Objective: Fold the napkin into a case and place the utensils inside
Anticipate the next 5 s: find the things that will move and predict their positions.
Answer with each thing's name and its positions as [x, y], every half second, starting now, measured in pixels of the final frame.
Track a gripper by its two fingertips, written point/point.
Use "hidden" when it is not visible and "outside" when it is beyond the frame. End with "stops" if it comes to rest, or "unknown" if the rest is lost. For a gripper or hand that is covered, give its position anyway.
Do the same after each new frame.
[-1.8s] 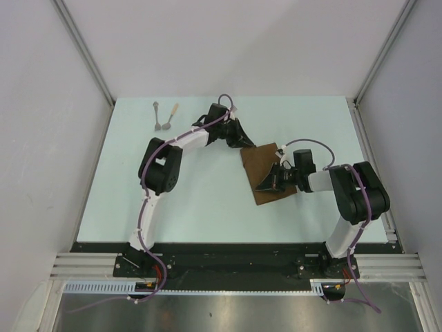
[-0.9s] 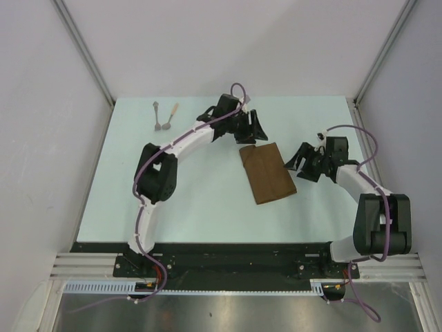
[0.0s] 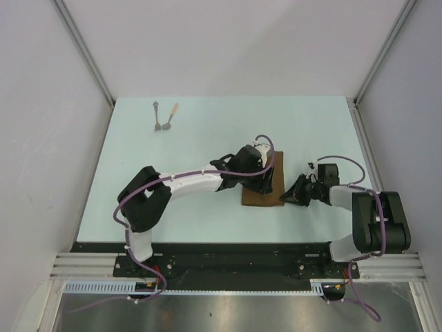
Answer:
brown cloth napkin: [264, 179] [262, 179] [262, 179] [261, 180] [258, 181] [260, 182] [263, 184] [265, 187] [267, 188] [259, 186] [262, 187]
robot's left gripper: [259, 185]/[272, 190] [273, 190]/[287, 202] [271, 198]/[280, 206] [273, 203]/[273, 203] [270, 197]/[270, 197] [270, 198]/[270, 198] [270, 201]/[270, 201] [278, 202]/[278, 202] [283, 208]/[283, 208] [271, 205]/[271, 205] [270, 201]/[270, 201]
robot's right gripper: [280, 198]/[281, 198] [299, 184]/[308, 196] [302, 186]/[312, 199] [290, 180]/[299, 192] [276, 171]/[285, 182] [275, 171]/[281, 179] [281, 170]/[284, 175] [288, 172]/[288, 172] [289, 167]/[289, 167] [279, 165]/[279, 165] [274, 161]/[274, 161]

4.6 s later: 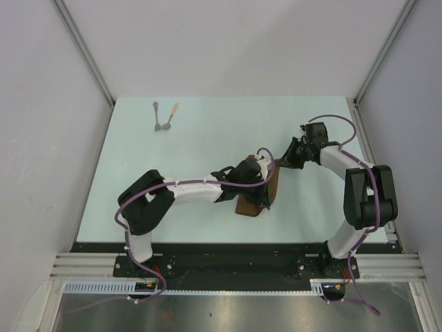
brown cloth napkin: [258, 186] [263, 187] [261, 188] [257, 190] [250, 192] [249, 186] [249, 185] [248, 188] [246, 191] [242, 190] [240, 190]
robot's left gripper: [270, 205]/[270, 205] [274, 200]/[274, 200] [287, 207]/[287, 207] [269, 205]/[269, 205] [263, 207]/[263, 207] [248, 209]/[261, 215] [227, 176]/[231, 175] [232, 158]/[233, 158] [232, 164]/[232, 164] [225, 158]/[227, 157] [218, 167]/[219, 167]
robot's right gripper: [278, 164]/[278, 164] [277, 160]/[277, 160] [290, 166]/[290, 166] [269, 164]/[269, 164] [258, 165]/[258, 165] [251, 160]/[251, 160] [250, 159]/[250, 159] [247, 160]/[247, 160] [232, 169]/[232, 169] [229, 175]/[229, 175] [226, 174]/[227, 174]

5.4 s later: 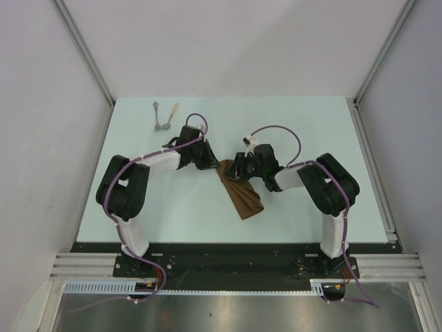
robot's left gripper: [219, 165]/[220, 165] [219, 167]/[220, 166] [219, 171]/[224, 168] [225, 179]/[235, 174] [229, 177]/[238, 173] [228, 179]/[237, 176] [230, 180]/[232, 179] [230, 180]/[232, 179] [229, 180]/[234, 179] [215, 163]/[221, 162] [217, 171]/[224, 169]
robot's right gripper: [225, 173]/[229, 173] [225, 170]/[231, 170] [226, 163]/[232, 165] [227, 162]/[232, 166] [226, 166]/[230, 171] [226, 166]/[230, 171] [226, 160]/[232, 164] [225, 165]/[233, 166] [229, 165]/[230, 166] stops

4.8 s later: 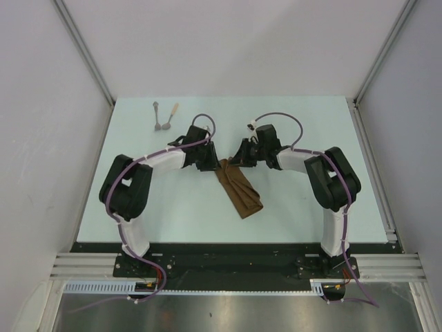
robot's right gripper: [230, 164]/[230, 164] [230, 164]/[230, 164] [230, 166]/[230, 166] [230, 166]/[230, 166] [230, 167]/[230, 167] [229, 168]/[229, 168] [227, 172]/[227, 172] [220, 172]/[220, 172] [223, 170]/[225, 172] [226, 169]/[226, 169] [216, 169]/[216, 169]

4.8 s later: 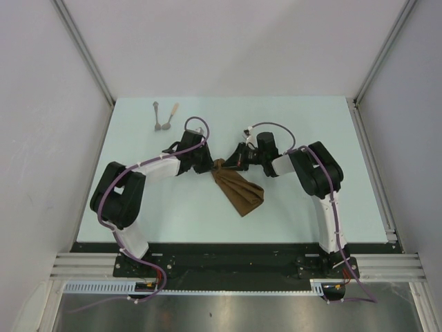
brown cloth napkin: [238, 189] [235, 189] [233, 189] [234, 189] [234, 189] [234, 189] [233, 189] [231, 188] [228, 188] [226, 188] [222, 188]
robot's left gripper: [216, 168]/[216, 168] [215, 169]/[215, 169] [213, 171]/[213, 171] [212, 172]/[212, 172] [211, 172]/[211, 172] [211, 172]/[211, 172] [211, 171]/[211, 171] [209, 169]/[209, 169] [205, 171]/[205, 171] [203, 171]/[203, 171] [194, 172]/[194, 172]
robot's right gripper: [221, 167]/[221, 167] [214, 171]/[214, 171] [211, 171]/[211, 171] [212, 168]/[212, 168] [214, 168]/[214, 168] [219, 168]/[219, 168] [213, 172]/[213, 172] [206, 173]/[206, 173] [206, 170]/[206, 170] [202, 173]/[202, 173] [200, 175]/[200, 175]

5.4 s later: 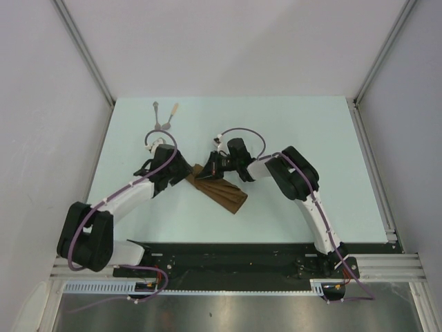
robot's left gripper: [182, 175]/[191, 168] [184, 180]/[186, 178] [188, 181]/[190, 180] [183, 179]/[186, 176] [187, 180]/[189, 179] [207, 170]/[209, 169] [205, 161]/[209, 160] [214, 171]/[216, 171] stops
robot's right gripper: [197, 178]/[197, 178] [199, 175]/[199, 175] [192, 175]/[192, 175] [197, 175]/[197, 175] [219, 163]/[221, 164] [231, 193]/[232, 193] [237, 179]/[243, 181] [225, 169]/[228, 171] [224, 171]/[224, 171] [223, 170]/[224, 170] [224, 167]/[226, 169]

